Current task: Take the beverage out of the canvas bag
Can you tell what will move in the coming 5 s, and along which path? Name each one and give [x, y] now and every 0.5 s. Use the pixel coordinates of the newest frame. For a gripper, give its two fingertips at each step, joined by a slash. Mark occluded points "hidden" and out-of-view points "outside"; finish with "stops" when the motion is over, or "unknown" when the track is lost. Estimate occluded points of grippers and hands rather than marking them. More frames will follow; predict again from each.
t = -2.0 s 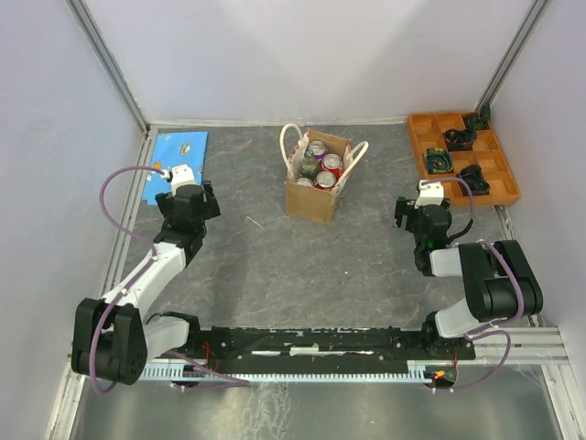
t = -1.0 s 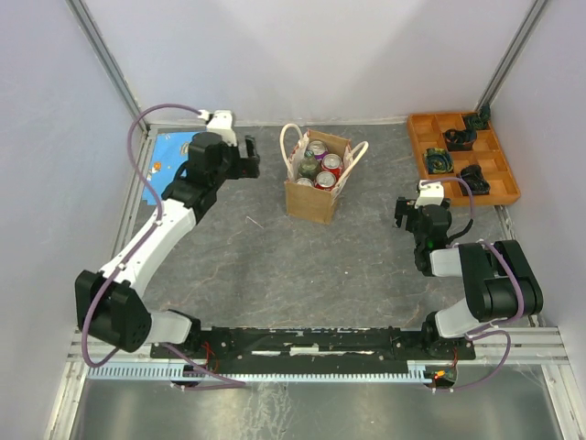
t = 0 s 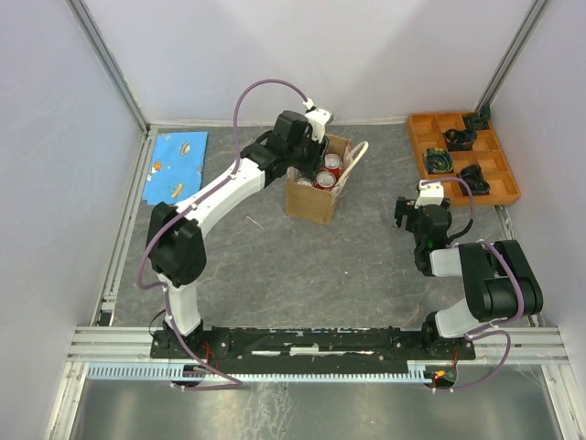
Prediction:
canvas bag: [318, 180] [318, 180] [318, 180] [318, 180] [316, 183] [315, 183] [312, 186] [308, 189] stops
purple soda can: [304, 189] hidden hidden hidden hidden hidden hidden hidden hidden [289, 178] [269, 165]
red soda can: [324, 187] [324, 187] [324, 187] [324, 188] [322, 190] [322, 190] [318, 193] [313, 197] stops
clear glass bottle: [309, 170] hidden hidden hidden hidden hidden hidden hidden hidden [299, 179] [299, 179]
red soda can: [331, 170] [331, 170] [331, 170] [331, 170] [330, 172] [330, 173] [327, 176] [323, 180] stops
robot's left gripper: [314, 158]/[324, 165] [296, 170]/[317, 181] [296, 173]/[317, 185] [295, 179]/[312, 189] [290, 183]/[309, 194] [291, 186]/[309, 197] [281, 194]/[301, 206] [280, 197]/[298, 209] [279, 186]/[297, 199] [280, 160]/[299, 173] [255, 134]/[279, 147]

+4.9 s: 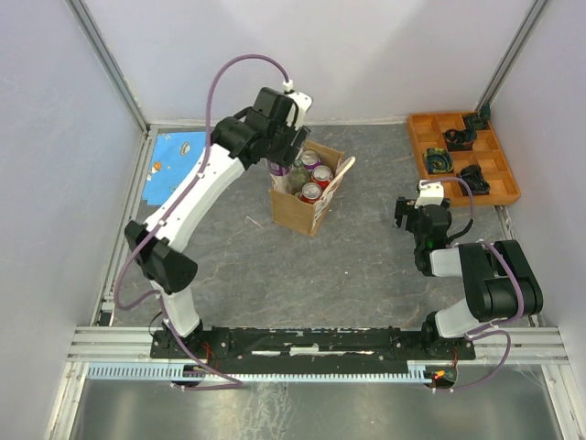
canvas bag: [308, 189] [308, 189] [308, 189] [308, 189] [320, 186] stops
purple soda can: [278, 160] [246, 175] [237, 191] [258, 198] [282, 198] [277, 203] [259, 203] stops
red soda can: [311, 198] [311, 198] [311, 198] [311, 198] [324, 195] stops
robot's left gripper: [267, 143]/[289, 157] [197, 142]/[225, 148] [221, 185]/[244, 188] [241, 193]/[262, 196] [275, 187]/[295, 193] [265, 192]/[286, 198] [247, 191]/[268, 197] [246, 194]/[267, 200] [246, 191]/[268, 195] [243, 186]/[271, 191] [259, 140]/[284, 148]

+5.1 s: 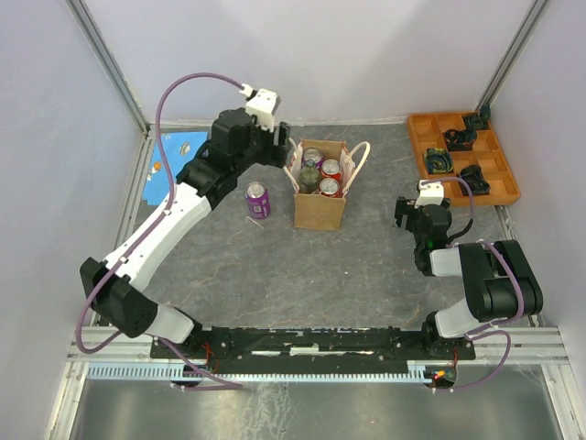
red soda can: [329, 194] [329, 194] [329, 194] hidden hidden hidden [330, 190] [329, 167] hidden hidden hidden
robot's left gripper: [266, 136]/[291, 146] [316, 162]/[334, 176] [317, 176]/[337, 191] [320, 181]/[340, 197] [321, 185]/[340, 200] [322, 188]/[338, 201] [321, 186]/[336, 199] [322, 151]/[340, 166] [291, 139]/[313, 154] [253, 201]/[275, 213] [258, 211]/[279, 221]

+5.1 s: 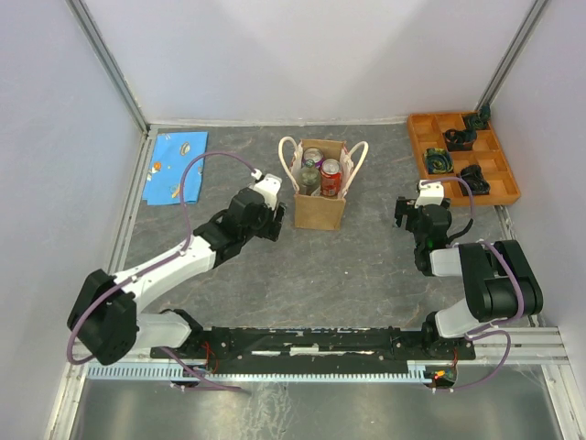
robot's left gripper: [259, 212]/[280, 221] [257, 220]/[277, 227] [256, 221]/[283, 229] [258, 192]/[286, 200] [292, 158]/[302, 163] [312, 158]/[326, 166] [304, 154]/[322, 163] [301, 158]/[318, 167] [309, 162]/[320, 168] [312, 160]/[320, 164] [316, 152]/[323, 156]

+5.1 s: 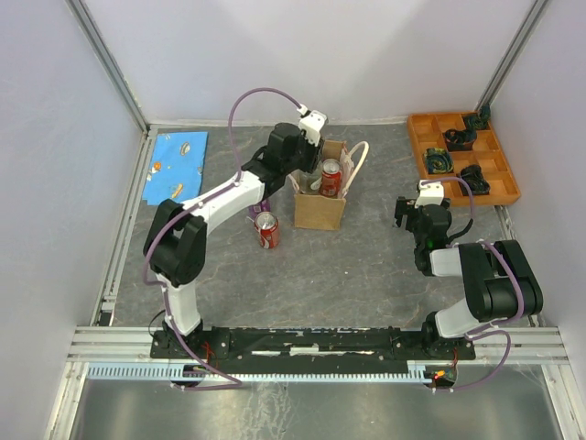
clear glass bottle: [311, 170] [301, 147] [243, 154] [220, 214] [232, 217] [233, 210] stops
robot's left gripper: [316, 150]/[323, 155] [299, 116]/[308, 121] [236, 125]/[247, 128] [212, 189]/[221, 191] [225, 193]/[234, 195] [225, 188]/[234, 189] [213, 181]/[242, 183] [222, 119]/[253, 125] [321, 120]/[342, 136] [324, 152]/[342, 165] [322, 162]/[341, 174]

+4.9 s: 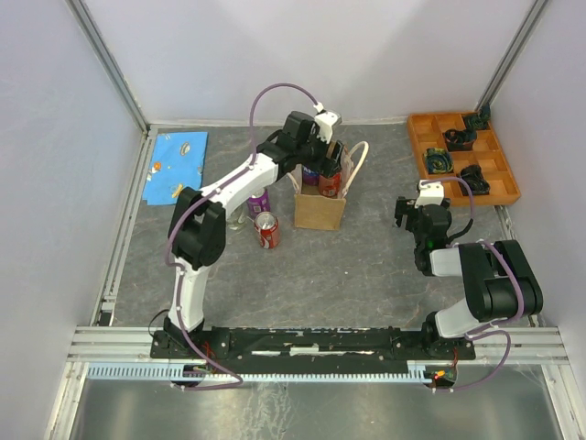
red soda can: [330, 178] [330, 178] [330, 178] [330, 178] [328, 179] [330, 167] [321, 139] [257, 159] hidden [244, 236] [246, 234]
robot's left gripper: [322, 158]/[341, 170] [323, 166]/[342, 177] [324, 169]/[343, 181] [324, 169]/[340, 180] [322, 171]/[338, 181] [325, 160]/[341, 172] [316, 121]/[335, 135] [239, 145]/[266, 155] [222, 214]/[246, 219] [228, 228]/[251, 230] [234, 227]/[255, 229]

